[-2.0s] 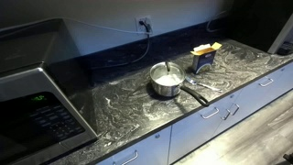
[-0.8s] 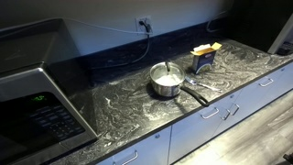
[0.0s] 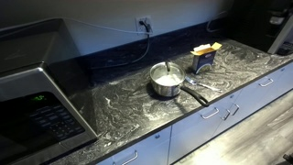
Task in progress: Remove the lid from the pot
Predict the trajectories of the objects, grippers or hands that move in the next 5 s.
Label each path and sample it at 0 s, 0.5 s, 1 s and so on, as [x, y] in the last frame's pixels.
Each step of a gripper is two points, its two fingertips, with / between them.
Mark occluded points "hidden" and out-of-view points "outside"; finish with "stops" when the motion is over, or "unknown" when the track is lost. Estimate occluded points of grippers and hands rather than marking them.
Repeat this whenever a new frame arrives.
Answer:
gripper: outside/[271, 35] [233, 48]/[204, 46] [209, 55]/[181, 54] [211, 53]/[183, 51] [192, 62]/[169, 58] [183, 62]/[161, 59] [178, 62]/[158, 61] [176, 64]/[157, 64] [170, 66]/[162, 66] [168, 66]/[165, 66] [167, 62]/[164, 62]

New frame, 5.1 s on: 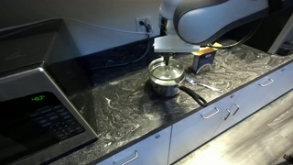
glass pot lid: [166, 69] [173, 62] [193, 54] [218, 50] [235, 47] [243, 47] [242, 48] [240, 49] [240, 50] [241, 52] [241, 56]
gripper: [167, 60]/[164, 60] [171, 53]/[168, 53] [195, 44]/[191, 44] [223, 41]/[219, 40] [240, 38]/[237, 37] [253, 37]/[249, 36] [252, 37]/[249, 36] [246, 42]/[244, 41] [245, 43]/[243, 42] [245, 46]/[243, 44] [244, 50]/[243, 48]

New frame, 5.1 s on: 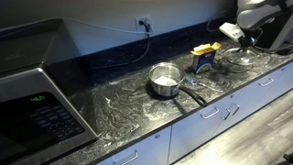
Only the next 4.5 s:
glass pot lid: [241, 56] [240, 59] [239, 61] [239, 61] stops
gripper: [244, 50]/[243, 49] [244, 53]/[242, 52] [243, 55]/[242, 54] [243, 55]/[241, 54] [244, 55]/[239, 52] [251, 50]/[239, 44] [269, 37]/[251, 33] [288, 30]/[263, 28] [291, 30]/[264, 29] outside/[274, 36]

